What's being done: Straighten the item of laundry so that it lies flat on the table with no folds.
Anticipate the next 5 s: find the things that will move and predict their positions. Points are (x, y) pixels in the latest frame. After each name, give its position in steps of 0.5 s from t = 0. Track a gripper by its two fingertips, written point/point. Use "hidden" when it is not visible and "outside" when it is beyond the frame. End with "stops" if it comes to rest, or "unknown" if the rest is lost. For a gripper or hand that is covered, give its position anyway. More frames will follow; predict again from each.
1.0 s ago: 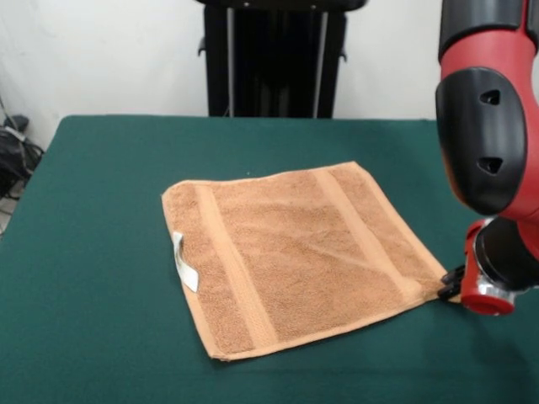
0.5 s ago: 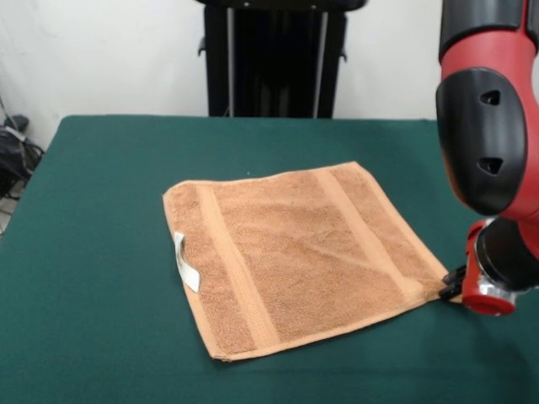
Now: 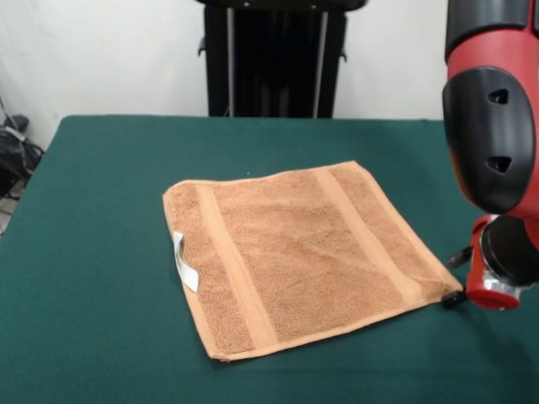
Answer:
gripper: (445, 299)/(447, 270) (446, 299)/(448, 271) (446, 290)/(450, 260) (436, 251)/(444, 219) (357, 172)/(369, 140) (188, 93)/(205, 63) (113, 68)/(133, 41) (56, 63)/(74, 37) (12, 72)/(20, 42) (18, 80)/(22, 48) (21, 83)/(25, 51)

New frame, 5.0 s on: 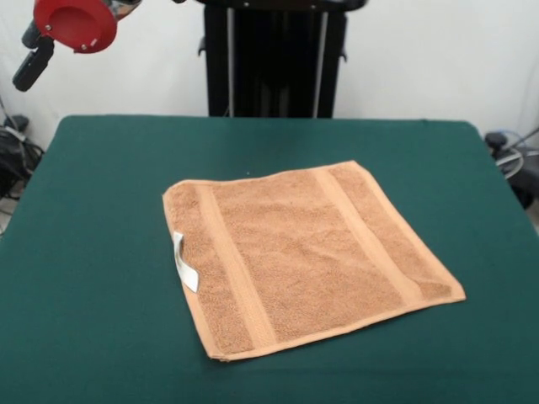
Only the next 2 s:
gripper: (21, 83)/(25, 51) (20, 83)/(24, 52) outside outside/(1, 58) (20, 95)/(24, 64)

